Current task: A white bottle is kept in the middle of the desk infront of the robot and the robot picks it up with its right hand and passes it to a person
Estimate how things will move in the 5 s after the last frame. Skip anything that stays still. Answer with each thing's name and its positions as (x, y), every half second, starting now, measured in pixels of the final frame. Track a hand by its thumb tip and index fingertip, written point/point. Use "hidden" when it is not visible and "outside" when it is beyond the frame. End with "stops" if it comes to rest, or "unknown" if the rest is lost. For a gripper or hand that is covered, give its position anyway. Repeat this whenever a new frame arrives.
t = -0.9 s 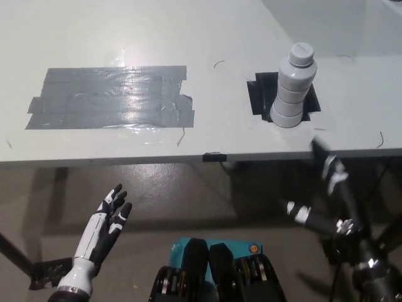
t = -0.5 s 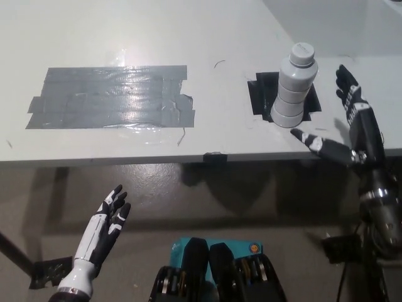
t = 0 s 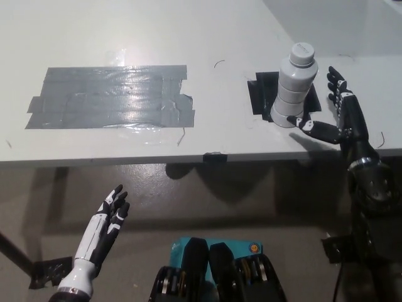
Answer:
white plastic bottle: (294, 87) (294, 87) (296, 83) (298, 65) (276, 40) (235, 45) (229, 59) (227, 58) hidden hidden hidden
left robot hand: (128, 203)/(121, 186) (128, 203)/(122, 185) (128, 202)/(122, 183) (129, 199)/(123, 180) (129, 198)/(123, 179) (130, 197)/(124, 178) (132, 196)/(124, 176) (132, 195)/(124, 176) (132, 194)/(125, 176) stops
right robot hand: (288, 118)/(330, 67) (274, 109)/(317, 67) (274, 109)/(306, 77) (280, 80)/(312, 66) (258, 51)/(292, 30) (222, 61)/(251, 36) (217, 75)/(243, 51) (213, 77)/(239, 48) (204, 88)/(226, 39) (226, 98)/(253, 42) (247, 147)/(289, 98)

